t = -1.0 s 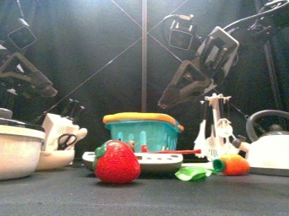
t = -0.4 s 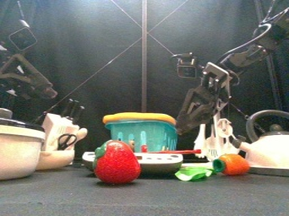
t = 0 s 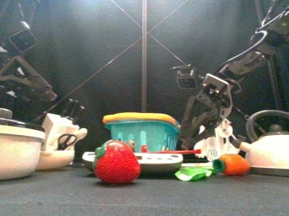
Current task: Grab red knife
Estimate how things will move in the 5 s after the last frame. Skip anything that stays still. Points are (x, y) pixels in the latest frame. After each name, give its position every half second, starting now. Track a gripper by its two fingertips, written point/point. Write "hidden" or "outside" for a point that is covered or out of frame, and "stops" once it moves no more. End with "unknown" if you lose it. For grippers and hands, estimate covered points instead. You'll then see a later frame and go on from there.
red toy knife: (156, 152) (157, 152) (156, 150) (154, 147) (148, 129) (137, 101) (136, 97) (136, 77) (139, 66) (139, 68) (139, 74)
left gripper: (56, 97)/(54, 99) (56, 97)/(54, 99) (56, 98)/(54, 100) (56, 98)/(54, 100) (65, 86)/(64, 91) (79, 65)/(81, 77) (90, 67)/(92, 86) (84, 69)/(89, 86) (96, 68)/(101, 82) (106, 72)/(107, 81) (106, 77)/(105, 80)
right gripper: (179, 139)/(184, 148) (182, 161)/(186, 158) (181, 161)/(184, 159) (179, 157)/(182, 156) (176, 137)/(179, 137) (169, 106)/(173, 107) (167, 91)/(170, 93) (166, 75)/(170, 78) (167, 66)/(170, 69) (166, 69)/(169, 72) (166, 78)/(169, 81)

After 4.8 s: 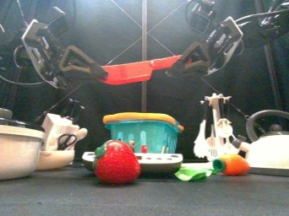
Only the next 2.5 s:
red toy knife: (139, 71) (138, 78) (139, 85) (139, 91) (139, 98) (139, 103)
left gripper: (107, 75)/(107, 78) (103, 80)/(102, 83) (99, 86)/(98, 88) (97, 91)/(96, 93) (94, 97)/(93, 99) (93, 101)/(91, 103)
right gripper: (166, 73)/(169, 75) (165, 86)/(168, 89) (168, 96)/(171, 98) (172, 105)/(176, 107) (177, 115)/(181, 117) (180, 123)/(185, 124)

